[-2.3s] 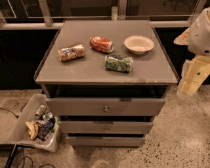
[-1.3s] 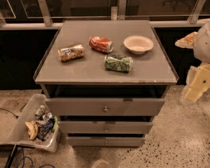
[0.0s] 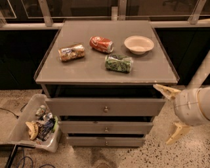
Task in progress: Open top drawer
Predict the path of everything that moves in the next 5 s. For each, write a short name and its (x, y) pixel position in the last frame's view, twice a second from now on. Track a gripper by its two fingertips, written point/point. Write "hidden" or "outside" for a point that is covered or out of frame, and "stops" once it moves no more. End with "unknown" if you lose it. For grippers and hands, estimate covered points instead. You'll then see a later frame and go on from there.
robot gripper with yellow fingers: (154, 86)/(167, 143) (148, 87)/(163, 141) (143, 89)/(156, 138) (138, 91)/(149, 135) (135, 92)/(143, 133) (132, 91)/(139, 130) (130, 93)/(135, 130) (129, 94)/(133, 127) (129, 96)/(131, 119) (129, 98)/(129, 112) (129, 99)/(129, 112)

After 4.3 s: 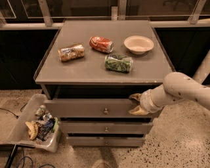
gray drawer with metal knob: (105, 94) (105, 95) (105, 96) (105, 97) (105, 97) (105, 98) (105, 99) (105, 100) (105, 102) (105, 104) (104, 105)
robot gripper with yellow fingers: (129, 97)/(129, 112) (129, 99)/(129, 112) (129, 100)/(129, 112) (129, 101)/(129, 113) (129, 102)/(129, 114) (129, 103)/(129, 114) (129, 104)/(129, 116) (130, 105)/(130, 118) (131, 108)/(130, 120) (131, 110)/(131, 123) (131, 113)/(131, 126)

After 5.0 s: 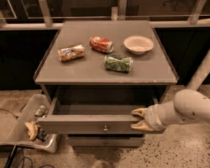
gray drawer with metal knob: (104, 105) (104, 106) (105, 107) (105, 108) (105, 109) (105, 110) (104, 112) (104, 113) (104, 113) (104, 113) (104, 117)
robot gripper with yellow fingers: (131, 113)/(131, 126) (131, 115)/(131, 127) (131, 116)/(131, 129) (131, 117)/(132, 130) (132, 119)/(132, 132) (132, 121)/(132, 134) (133, 123)/(133, 137) (134, 125)/(134, 138) (134, 125)/(134, 139) (135, 124)/(135, 141) (137, 130)/(136, 147)

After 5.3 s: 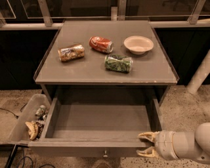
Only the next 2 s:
robot gripper with yellow fingers: (137, 136)/(136, 152) (138, 137)/(137, 153) (138, 137)/(137, 153) (140, 135)/(140, 157) (142, 127)/(148, 167)

